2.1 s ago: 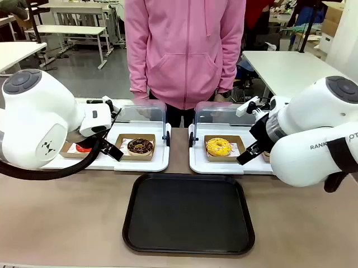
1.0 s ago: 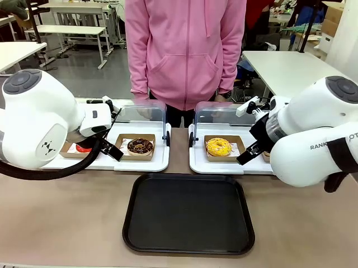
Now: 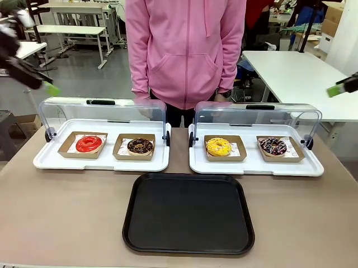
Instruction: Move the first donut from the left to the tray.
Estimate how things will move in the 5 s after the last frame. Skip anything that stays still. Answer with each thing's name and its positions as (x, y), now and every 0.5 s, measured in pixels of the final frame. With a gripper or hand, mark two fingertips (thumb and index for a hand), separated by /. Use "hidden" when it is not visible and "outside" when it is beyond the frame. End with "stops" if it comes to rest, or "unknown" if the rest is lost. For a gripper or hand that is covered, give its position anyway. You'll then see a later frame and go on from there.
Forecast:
robot's left gripper: (59, 95)/(54, 85) (5, 103)/(10, 90) (10, 106)/(15, 92) stops
robot's right gripper: (337, 86)/(327, 92) (350, 91)/(347, 102) (345, 94)/(343, 106) stops

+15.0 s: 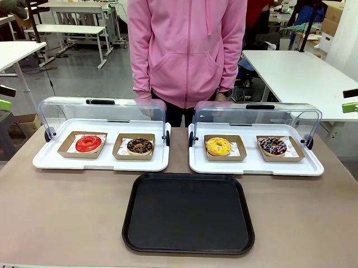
hand on the left: (153, 116)/(149, 118) (153, 116)/(149, 118) (153, 116)/(149, 118) (153, 117)/(149, 118) (153, 117)/(149, 118) (153, 117)/(149, 118) (153, 117)/(149, 118) (125, 106)/(121, 112) (96, 96)/(93, 106) (73, 87)/(70, 102) (73, 87)/(70, 102)

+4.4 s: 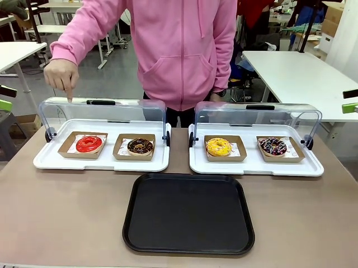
hand on the right: (207, 114)/(210, 118) (206, 114)/(209, 118) (205, 114)/(208, 118) (205, 114)/(208, 118) (212, 115)/(215, 118) (216, 116)/(218, 119) (214, 116)/(216, 119) stops
robot's left gripper: (10, 107)/(15, 94) (10, 107)/(15, 94) (10, 107)/(15, 94) (15, 110)/(21, 95) (36, 125)/(46, 106) (47, 146)/(58, 126) (58, 160)/(67, 139) (58, 159)/(68, 138) (61, 157)/(69, 137) (61, 157)/(69, 137) (63, 160)/(70, 143)

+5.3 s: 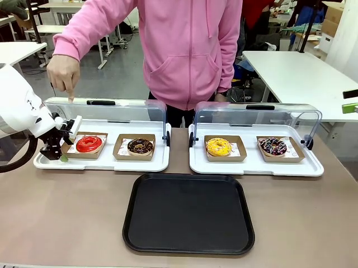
red donut in cardboard box: (84, 145) (86, 144) (85, 143) (87, 138) (90, 134) (102, 132) (120, 137) (128, 136) (153, 151) (182, 174) (188, 187)
hand on the left: (73, 87)/(72, 102) (73, 87)/(72, 102) (74, 87)/(72, 102) (115, 102)/(111, 110) (149, 114)/(144, 116) (155, 115)/(151, 117) stops
robot's left gripper: (67, 155)/(69, 150) (67, 154)/(67, 153) (65, 155)/(65, 155) (65, 155)/(65, 155) (69, 144)/(69, 144) (79, 146)/(79, 145) (102, 151)/(102, 150) (101, 151)/(101, 151) (134, 166)/(134, 166) (161, 195)/(161, 194) (166, 205)/(166, 205)

